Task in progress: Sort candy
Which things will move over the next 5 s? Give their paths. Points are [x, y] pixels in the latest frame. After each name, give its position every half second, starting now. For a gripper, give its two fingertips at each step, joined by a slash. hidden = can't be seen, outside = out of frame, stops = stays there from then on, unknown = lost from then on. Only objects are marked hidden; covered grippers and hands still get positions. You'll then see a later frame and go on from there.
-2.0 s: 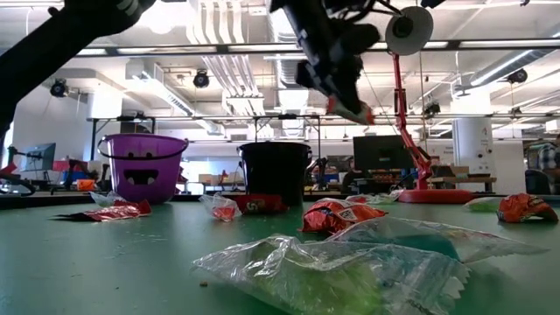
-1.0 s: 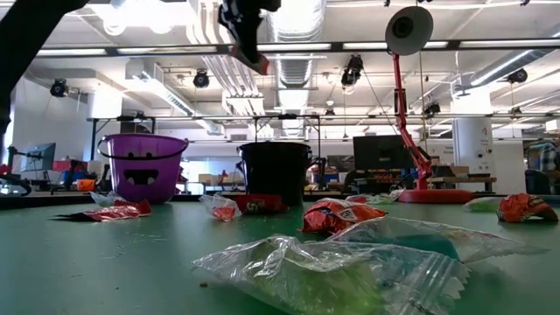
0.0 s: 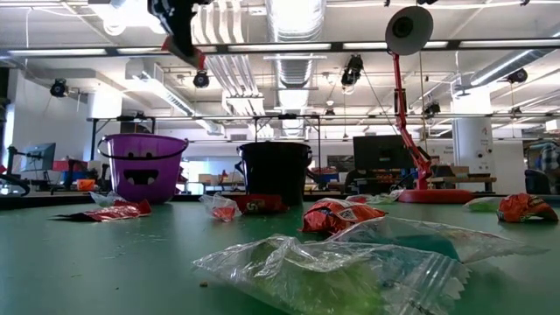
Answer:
red and white candy packet: [184, 52] [158, 91] [146, 115] [145, 125] [143, 135] hidden hidden hidden hidden hidden hidden
robot's left gripper: [189, 55]/[189, 55] [164, 94]/[164, 94] [151, 116]/[151, 116] [151, 124]/[152, 124] [150, 137]/[152, 137] [150, 129]/[156, 129] [172, 92]/[176, 90] [160, 83]/[161, 81] [167, 68]/[167, 66] [166, 73]/[165, 70] [158, 95]/[157, 93]
robot's right gripper: [417, 7]/[423, 8] [417, 7]/[423, 8] [417, 7]/[424, 8] [417, 7]/[424, 8] [417, 7]/[424, 8] [417, 7]/[423, 8] [398, 10]/[402, 11] [326, 26]/[340, 33] [287, 93]/[307, 99] [262, 128]/[284, 135] [261, 151]/[285, 158]

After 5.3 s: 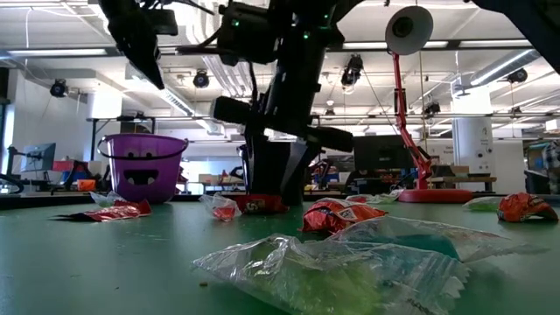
dark red candy packet: [257, 204] [255, 206] [259, 204] [301, 152] [361, 89] [454, 38] [509, 7] hidden hidden hidden hidden
robot's left gripper: [162, 89]/[161, 87] [167, 78]/[166, 76] [166, 79]/[165, 77] [166, 79]/[165, 77] [166, 78]/[166, 76] [166, 79]/[166, 76] [168, 82]/[168, 79] [168, 82]/[167, 80] [167, 82]/[166, 80] [161, 81]/[160, 79] [170, 50]/[169, 44]
robot's right gripper: [256, 175]/[281, 181] [253, 211]/[277, 215] [265, 202]/[266, 202] [295, 125]/[296, 125] [372, 90]/[373, 90] [465, 27]/[466, 28] outside outside outside outside [458, 33]/[480, 38]

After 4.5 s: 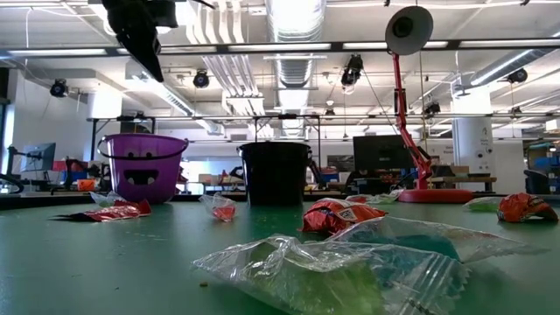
robot's left gripper: [161, 81]/[160, 79] [170, 50]/[169, 44] [187, 65]/[187, 59] [203, 43]/[200, 32] [178, 42]/[170, 28] [182, 68]/[175, 56] [189, 98]/[184, 93] [161, 116]/[157, 114] [156, 100]/[156, 100] [156, 100]/[153, 97] [224, 72]/[214, 67]
robot's right gripper: outside [458, 33]/[480, 38] [418, 43]/[434, 47] [412, 40]/[425, 43] [416, 48]/[430, 51] [416, 51]/[431, 54] [414, 51]/[429, 53] [416, 51]/[426, 52] [417, 51]/[424, 52] stops

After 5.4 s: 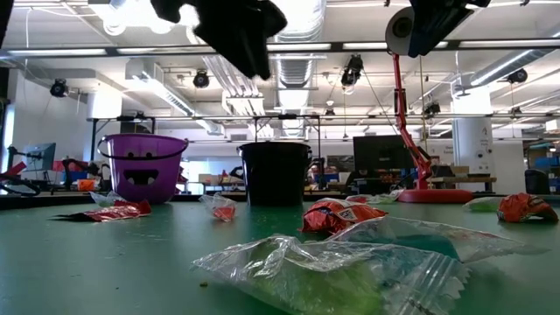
crumpled red candy packet: [341, 216] [341, 216] [341, 216] [340, 215] [336, 212] [333, 209] [314, 175] [284, 121] [264, 81] [251, 51] [238, 20]
robot's left gripper: [263, 78]/[252, 76] [283, 127]/[266, 128] [310, 137]/[288, 138] [316, 189]/[281, 196] [341, 197]/[304, 208] [317, 225]/[303, 230] [263, 175]/[262, 175] [250, 121]/[250, 121] [248, 86]/[248, 86] [238, 40]/[238, 40] [226, 31]/[226, 31]
robot's right gripper: [413, 51]/[421, 52] [411, 42]/[419, 43] [415, 35]/[425, 37] [415, 35]/[425, 37] [416, 36]/[425, 37] [416, 36]/[425, 37] [416, 36]/[425, 37] [421, 31]/[429, 33] [411, 24]/[418, 28] [370, 3]/[374, 7] outside

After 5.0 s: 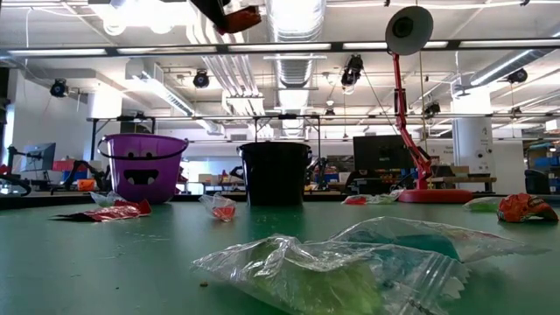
crumpled red candy packet: [238, 20] [250, 8] [247, 5] [247, 15] [203, 56] [164, 106] [151, 120] [142, 135] hidden hidden hidden
robot's left gripper: [226, 31]/[226, 31] [242, 21]/[242, 21] [245, 14]/[245, 14] [249, 22]/[249, 22] [194, 65]/[194, 65] [149, 110]/[149, 110] [137, 124]/[137, 124] [137, 124]/[139, 125] [149, 115]/[151, 115] [144, 110]/[145, 107] [148, 99]/[148, 95]
robot's right gripper: outside [276, 7]/[283, 13] [262, 7]/[270, 15] [262, 7]/[270, 15] [266, 10]/[274, 18] [266, 10]/[274, 18] [266, 10]/[274, 18] [266, 10]/[274, 18] [277, 27]/[285, 33] [282, 34]/[292, 42] [276, 33]/[287, 45]

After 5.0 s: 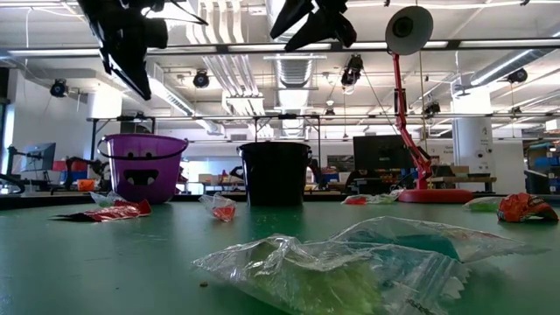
red candy in clear wrapper: [220, 208] [220, 208] [220, 208] [220, 208] [220, 208] [223, 202] [236, 165] [253, 136] [273, 112] [278, 113] [279, 119]
robot's right gripper: [276, 33]/[287, 45] [252, 56]/[267, 71] [200, 82]/[221, 98] [201, 140]/[229, 149] [219, 174]/[248, 178] [221, 198]/[242, 200] [234, 174]/[235, 175] [256, 103]/[257, 103] [276, 105]/[276, 105] [275, 119]/[275, 120] [282, 125]/[282, 125]

